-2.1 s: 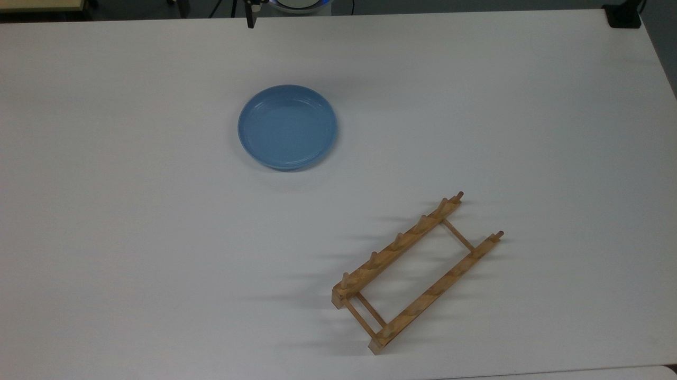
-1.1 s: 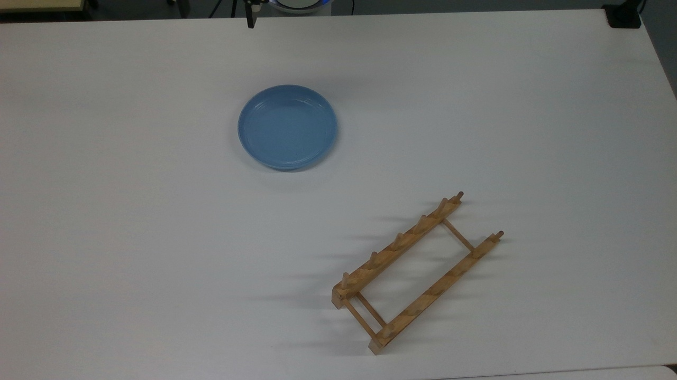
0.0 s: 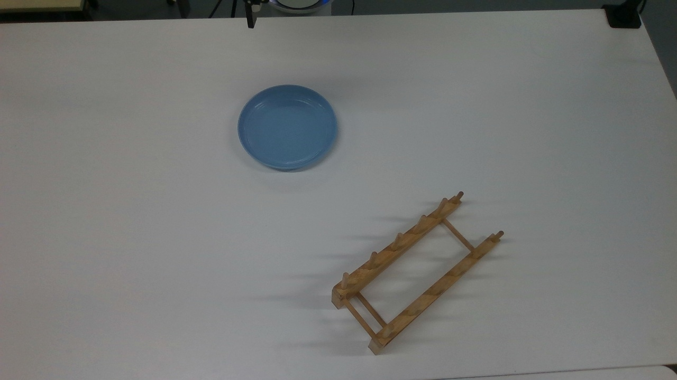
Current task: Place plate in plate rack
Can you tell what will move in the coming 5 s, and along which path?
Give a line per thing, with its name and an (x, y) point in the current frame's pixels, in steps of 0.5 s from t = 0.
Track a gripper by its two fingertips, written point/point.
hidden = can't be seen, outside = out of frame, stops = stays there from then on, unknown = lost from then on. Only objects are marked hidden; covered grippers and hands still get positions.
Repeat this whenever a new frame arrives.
blue plate: (288, 128) (288, 128) (288, 128) (288, 128) (288, 128) (288, 131) (290, 139) (286, 146) (302, 144) (330, 175) (357, 219)
gripper: (189, 18)/(249, 27) (189, 18)/(249, 27) (192, 17)/(253, 14) (192, 55)/(244, 47) (195, 118)/(241, 107) (222, 151)/(263, 146) (241, 155)/(250, 154) (239, 157)/(241, 157) (237, 146)/(237, 146) (257, 143)/(257, 143) (299, 193)/(299, 193)

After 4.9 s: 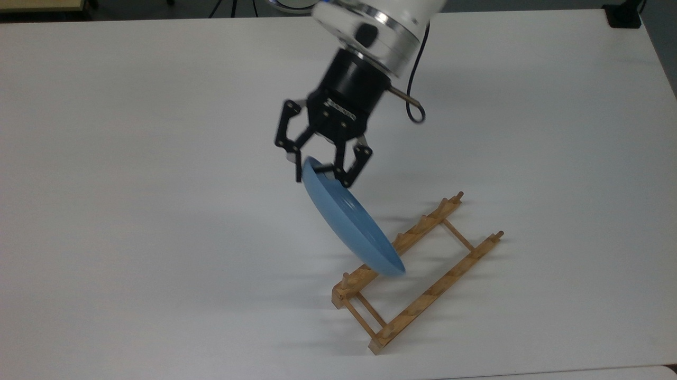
blue plate: (352, 217) (373, 225) (379, 221) (394, 217) (414, 212) (426, 210) (418, 236) (415, 245) (413, 253) (416, 258) (403, 255)
gripper: (288, 182)/(288, 182) (320, 205)/(320, 205) (327, 199)/(327, 199) (338, 190)/(338, 190) (361, 181)/(361, 181) (379, 174)/(379, 174) (382, 211)/(382, 211) (384, 225)/(384, 225) (385, 235)/(385, 235) (383, 235)/(386, 238) (365, 214)/(406, 243)

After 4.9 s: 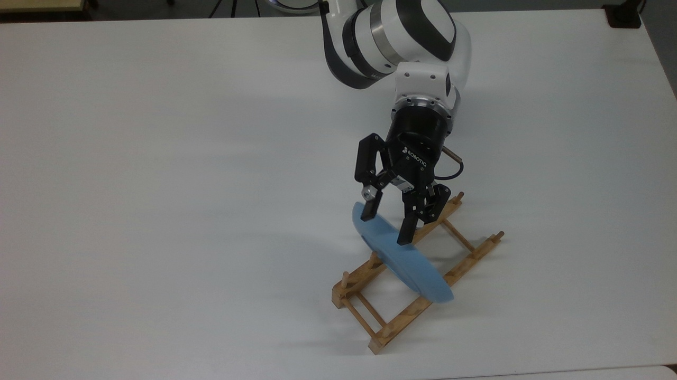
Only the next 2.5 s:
blue plate: (402, 253) (407, 263) (409, 268) stops
gripper: (370, 221)/(401, 242) (381, 196)/(438, 234) (379, 141)/(448, 178) (355, 56)/(422, 85) outside outside

